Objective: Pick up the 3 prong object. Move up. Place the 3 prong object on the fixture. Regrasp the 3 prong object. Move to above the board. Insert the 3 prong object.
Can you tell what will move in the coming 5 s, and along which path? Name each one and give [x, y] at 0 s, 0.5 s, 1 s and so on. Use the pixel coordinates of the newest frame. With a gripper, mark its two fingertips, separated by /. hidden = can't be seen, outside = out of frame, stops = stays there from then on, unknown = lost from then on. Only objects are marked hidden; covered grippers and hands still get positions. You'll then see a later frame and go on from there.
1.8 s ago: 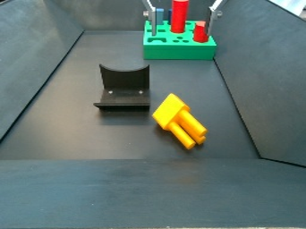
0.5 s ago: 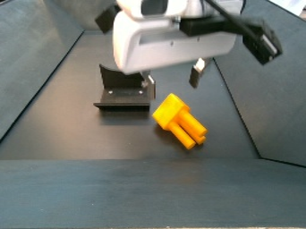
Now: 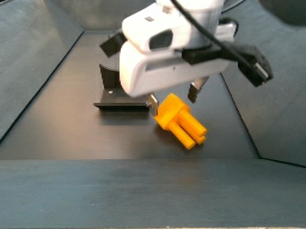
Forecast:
yellow three-prong object: [179, 120] [179, 120] [180, 120] [183, 123] [184, 122] [186, 108] [190, 87] [195, 63] [176, 38] [156, 24] [142, 21]
gripper: [156, 112]/[189, 101] [154, 124]/[184, 111] [163, 122]/[176, 116] [162, 124]/[176, 118] [166, 125]/[179, 119] [165, 111]/[180, 105] [165, 93]/[181, 87] [167, 71]/[184, 66] [159, 45]/[177, 43] [141, 29]/[159, 29] [131, 25]/[149, 26]

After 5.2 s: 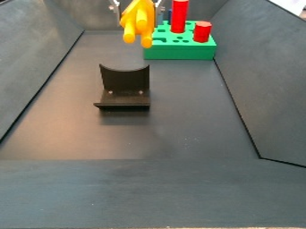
yellow three-prong object: [138, 20] [132, 24] [126, 29] [124, 48] [124, 78] stops
gripper: [129, 25]/[146, 25] [112, 24]/[131, 25] [113, 21]/[131, 22] [114, 41]/[132, 41] [115, 70]/[131, 69] [116, 71]/[131, 70] [105, 69]/[139, 68] [100, 41]/[138, 41] [98, 17]/[137, 16] [101, 6]/[140, 4] [100, 10]/[140, 7]

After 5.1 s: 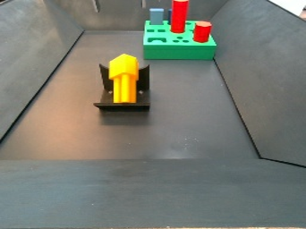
gripper: [100, 10]/[140, 7] [101, 9]/[142, 7] [102, 8]/[144, 7] [108, 7]/[151, 4] [112, 7]/[155, 3] [111, 6]/[155, 3] [110, 5]/[154, 3] [110, 5]/[153, 3] [110, 5]/[153, 3] [110, 5]/[153, 3] [111, 21]/[152, 17]

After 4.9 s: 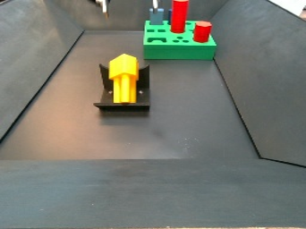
yellow three-prong object: [124, 79] [124, 79] [124, 79] [124, 74] [123, 60] [121, 45] [119, 21] [119, 1] hidden hidden hidden
gripper: [111, 16]/[153, 13] [110, 44]/[149, 40] [110, 66]/[146, 63] [111, 79]/[145, 76] [118, 72]/[134, 71] [114, 46]/[131, 46] [111, 21]/[130, 21] outside outside outside outside

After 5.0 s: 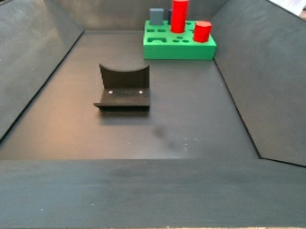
yellow three-prong object: hidden hidden hidden hidden [174, 0] [176, 7] [178, 13] [179, 15] [180, 17] [179, 18] [180, 21]
gripper: outside outside outside outside outside outside [174, 5]/[183, 8] [178, 10]/[183, 13] [180, 12]/[185, 15] [180, 12]/[185, 15] [181, 17]/[186, 20]

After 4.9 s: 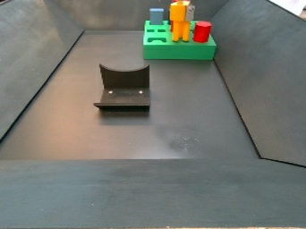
gripper: [181, 16]/[186, 19] [181, 17]/[186, 21] [178, 16]/[183, 20] [179, 18]/[184, 22] [180, 18]/[185, 22] [182, 18]/[186, 22] [185, 18]/[189, 22] [187, 19]/[191, 22] [185, 18]/[189, 21] [186, 17]/[190, 20] [182, 18]/[186, 21]

